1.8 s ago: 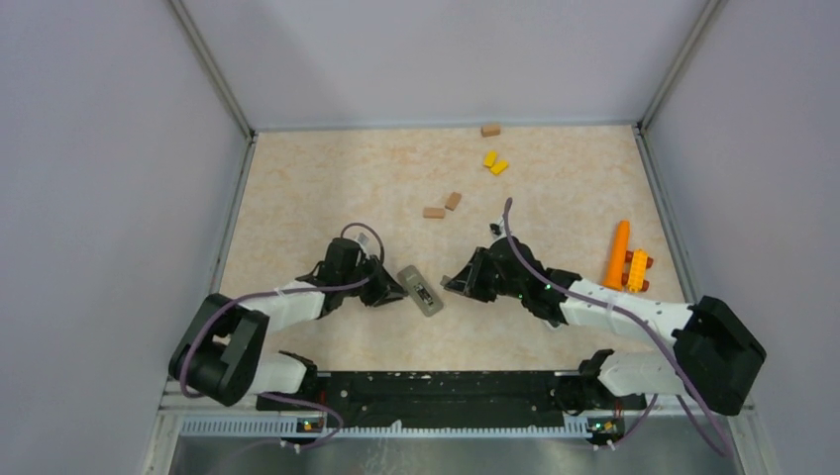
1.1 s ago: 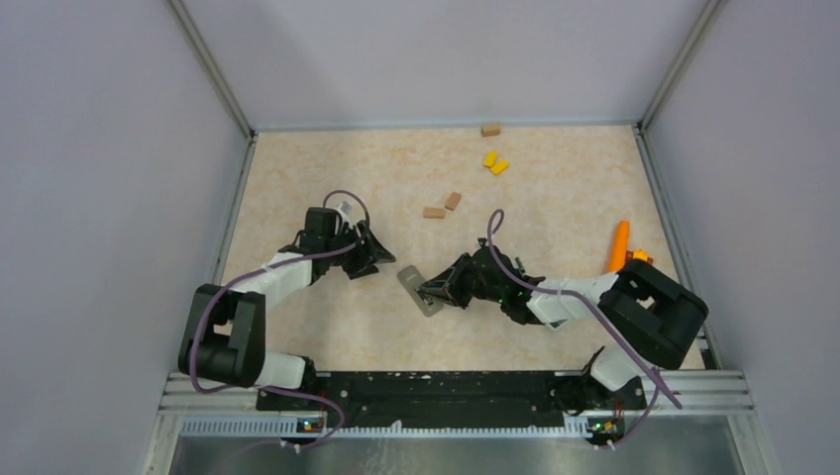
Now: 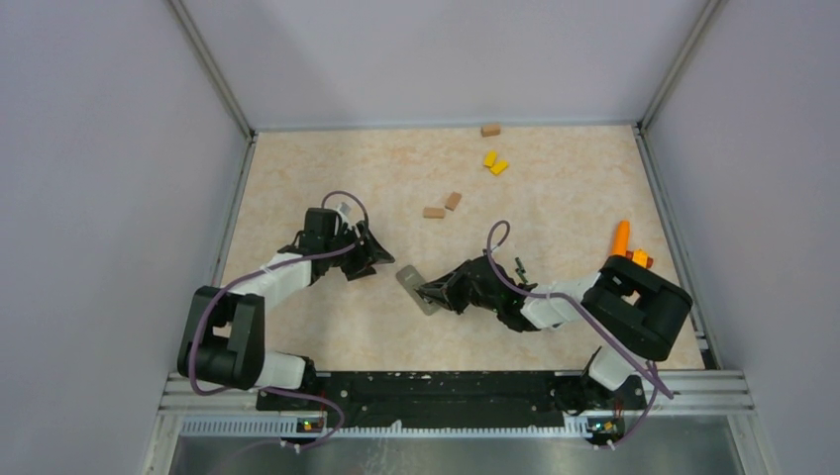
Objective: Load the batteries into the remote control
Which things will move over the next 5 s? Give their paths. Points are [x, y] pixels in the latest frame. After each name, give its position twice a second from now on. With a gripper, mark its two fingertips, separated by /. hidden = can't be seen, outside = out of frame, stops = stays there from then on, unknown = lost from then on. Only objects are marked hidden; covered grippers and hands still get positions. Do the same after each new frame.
gray remote control: [419, 290] [418, 289] [416, 290] [416, 290] [417, 290] [418, 290] [419, 291] [419, 291] [444, 266] [477, 230] [482, 223]
gray battery cover: [424, 295] [423, 295] [423, 296] [423, 297] [423, 297] [424, 297] [425, 298] hidden hidden hidden [482, 232]
robot's left gripper: [376, 269]/[392, 258] [374, 270]/[391, 259] [373, 269]/[390, 258] [370, 269]/[388, 257] [373, 263]/[389, 252] [372, 263]/[389, 252] [337, 251]/[366, 235] [309, 255]/[341, 235] [309, 256]/[340, 237] [312, 257]/[344, 239] [322, 259]/[354, 243]
robot's right gripper: [421, 288]/[423, 291] [420, 289]/[421, 292] [422, 290]/[428, 300] [427, 292]/[434, 302] [427, 294]/[429, 297] [427, 295]/[428, 296] [404, 262]/[437, 257] [411, 306]/[434, 282] [428, 284]/[444, 275] [478, 230]/[496, 232] [470, 225]/[496, 227]

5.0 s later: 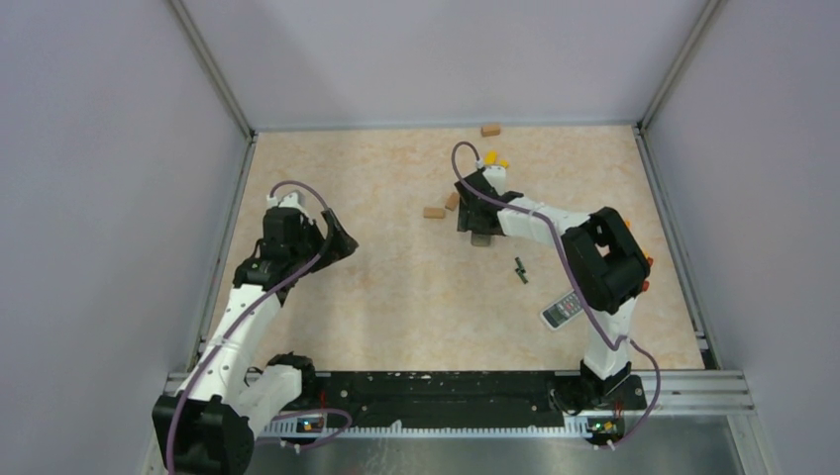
white remote control: [564, 310] [564, 310] [564, 310] [562, 308] [524, 277] [475, 259] [452, 251] [448, 248] [438, 224] [430, 202] [423, 184]
robot's left gripper: [323, 259]/[355, 244] [331, 258]/[362, 246] [330, 258]/[361, 246] [330, 258]/[361, 246] [360, 257]/[387, 250] [417, 266]/[444, 269] [439, 251]/[458, 252] [441, 251]/[447, 252] [429, 229]/[434, 234] [421, 194]/[423, 200] [420, 188]/[422, 193]
robot's right gripper: [469, 225]/[497, 227] [532, 247]/[562, 262] [565, 288]/[591, 317] [563, 296]/[577, 313] [534, 266]/[548, 281] [459, 240]/[471, 253] [441, 234]/[453, 247] [436, 230]/[455, 246] [452, 194]/[471, 214] [453, 193]/[464, 218] [446, 173]/[452, 200]

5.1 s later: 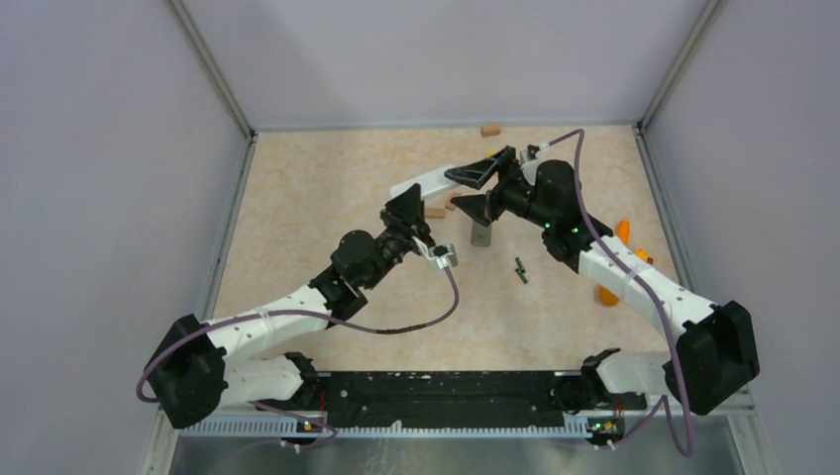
white remote control: [424, 185] [428, 184] [439, 166] [441, 164] [437, 173] [431, 193] [430, 215] [428, 221] [423, 219] [418, 219] [414, 222]
white battery cover: [449, 177] [451, 176] [466, 160] [468, 160] [464, 170] [457, 193] [455, 219] [452, 227] [450, 224] [445, 224] [442, 227]
robot's left gripper: [421, 187]/[423, 192] [404, 173]/[426, 202] [407, 187]/[443, 205] [422, 193]/[434, 186] [433, 180]/[435, 174] [428, 191]/[429, 190] [428, 223]/[429, 223] [423, 225]/[424, 225] [416, 222]/[417, 222] [412, 223]/[414, 223] [410, 227]/[412, 227]
robot's right gripper: [447, 173]/[452, 198] [445, 181]/[446, 184] [458, 165]/[459, 168] [465, 164]/[464, 167] [456, 175]/[455, 177] [454, 190]/[452, 200] [452, 217]/[453, 215] [450, 223]/[450, 223] stops

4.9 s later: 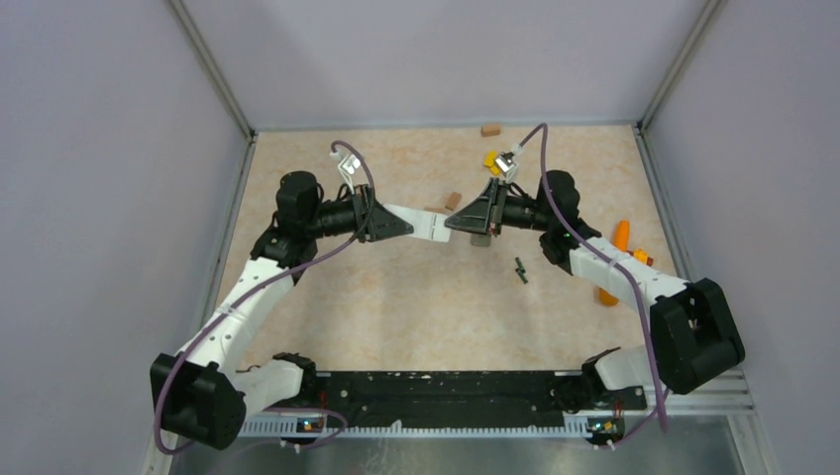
white remote control: [415, 222] [411, 222] [407, 226] [405, 226] [406, 228] [412, 236] [415, 239] [415, 238] [414, 235] [412, 215] [410, 206]
white battery cover: [442, 227] [438, 227] [437, 232] [460, 272] [475, 297] stops
dark green battery: [522, 276] [522, 276] [522, 276] hidden hidden [522, 276] [522, 276] [521, 276] [512, 274] [480, 230] [450, 205]
robot's left gripper: [410, 227]/[412, 227] [409, 227]/[411, 226] [398, 229]/[402, 229] [393, 231]/[397, 230] [403, 233]/[406, 233] [409, 242]/[411, 244] [409, 243]/[410, 246] [409, 241]/[410, 244] [409, 240]/[410, 242] [410, 218]/[412, 219] [411, 208]/[411, 208]
robot's right gripper: [446, 221]/[447, 222] [445, 222]/[445, 223] [444, 229]/[445, 229] [476, 290]/[477, 290] [478, 286]/[492, 290] [506, 261]/[516, 262] [517, 273]/[531, 273] [518, 279]/[525, 279] [513, 271]/[514, 271] [481, 221]/[482, 221] [447, 188]/[448, 188]

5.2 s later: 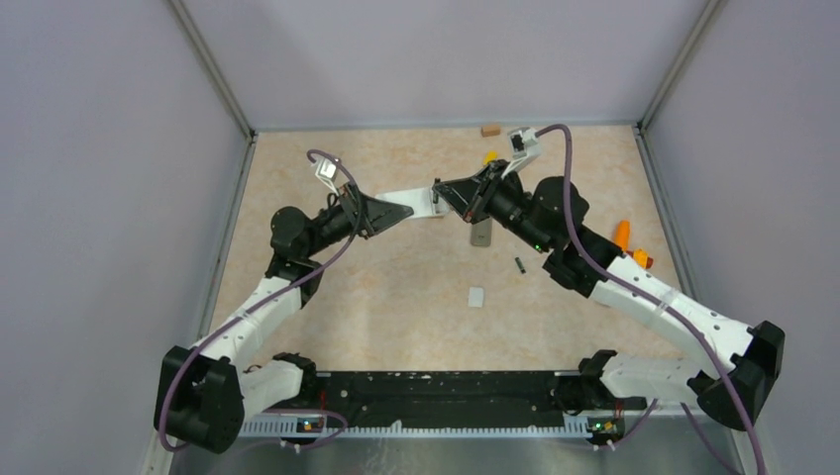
robot's right gripper: [437, 184]/[437, 184] [439, 184]/[440, 184] [434, 186]/[436, 185] [428, 189]/[436, 186] [429, 186]/[435, 184] [429, 180]/[432, 180] [427, 177]/[437, 176] [433, 179]/[437, 178] [431, 187]/[432, 186] [439, 188]/[441, 187] [431, 220]/[448, 229]

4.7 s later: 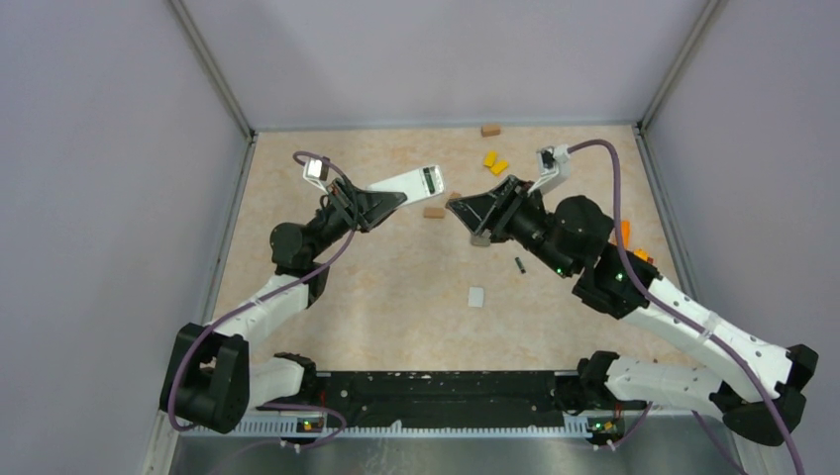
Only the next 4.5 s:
white remote control: [407, 188] [409, 191] [411, 199] [413, 205] stops
dark green battery: [429, 181] [431, 185] [434, 194] [436, 203] stops
robot's left gripper: [406, 193]/[404, 193] [407, 197]/[406, 197] [409, 204]/[408, 204] [411, 210]/[410, 210] stops
robot's right gripper: [449, 201]/[463, 203] [421, 208]/[432, 221] [433, 178]/[437, 200] [431, 178]/[433, 201] [431, 181]/[433, 197] [430, 184]/[431, 192] [427, 187]/[429, 191] [425, 194]/[432, 204] [426, 191]/[432, 203] [435, 195]/[437, 198]

